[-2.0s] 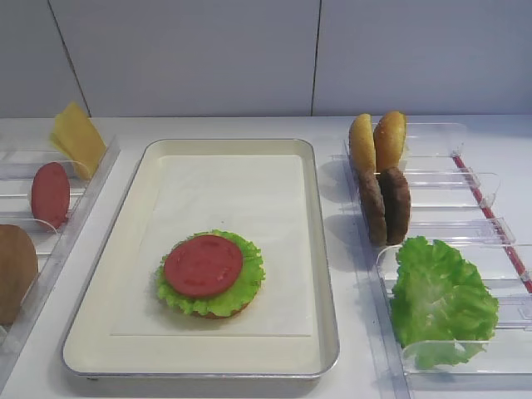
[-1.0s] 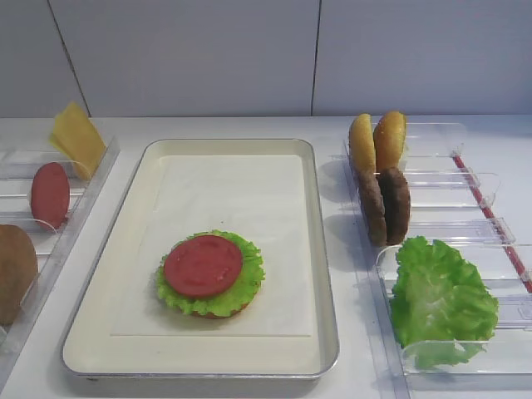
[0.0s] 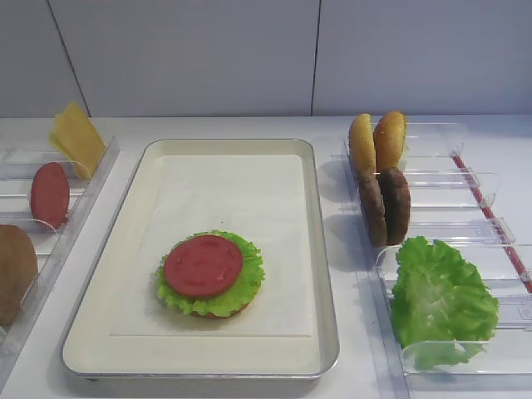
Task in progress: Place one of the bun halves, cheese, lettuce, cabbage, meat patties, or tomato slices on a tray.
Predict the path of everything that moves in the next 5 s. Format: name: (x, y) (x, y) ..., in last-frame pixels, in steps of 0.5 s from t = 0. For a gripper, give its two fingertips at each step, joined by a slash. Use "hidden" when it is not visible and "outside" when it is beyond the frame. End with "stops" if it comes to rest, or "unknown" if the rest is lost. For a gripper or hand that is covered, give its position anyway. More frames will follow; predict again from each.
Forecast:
brown meat patty: (372, 208) (372, 208) (372, 208) (372, 208) (372, 208) (373, 208) (373, 208) (373, 208) (376, 208) (377, 200) (372, 176)
robot's right gripper: outside outside (488, 54)/(525, 57) (367, 130)/(411, 121) (348, 172)/(388, 164) (342, 175)/(380, 169) (349, 188)/(379, 181) (359, 187)/(376, 183) (363, 187)/(377, 183) (368, 183)/(383, 179) (367, 146)/(383, 144)

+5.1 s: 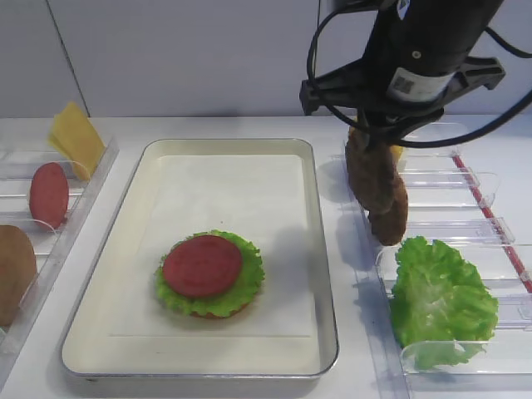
brown meat patty: (370, 170) (331, 177) (292, 184) (253, 198) (213, 216) (205, 231) (203, 246) (201, 255) (203, 253) (208, 256) (211, 261)
robot's right gripper: (364, 142)/(379, 139) (361, 153)/(377, 150) (301, 154)/(316, 155) (241, 154)/(250, 162) (234, 186)/(241, 195) (215, 207)/(222, 216) (222, 226)/(229, 234) (220, 221)/(227, 229) (223, 220)/(230, 227) (212, 209)/(240, 236) (216, 217)/(249, 242)

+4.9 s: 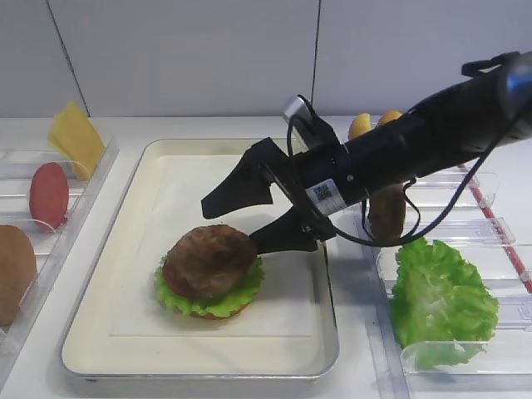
robot's right gripper: (213, 214)/(245, 242) (231, 208)/(269, 224) (275, 145)/(318, 146) (387, 105)/(440, 87) outside outside outside stops

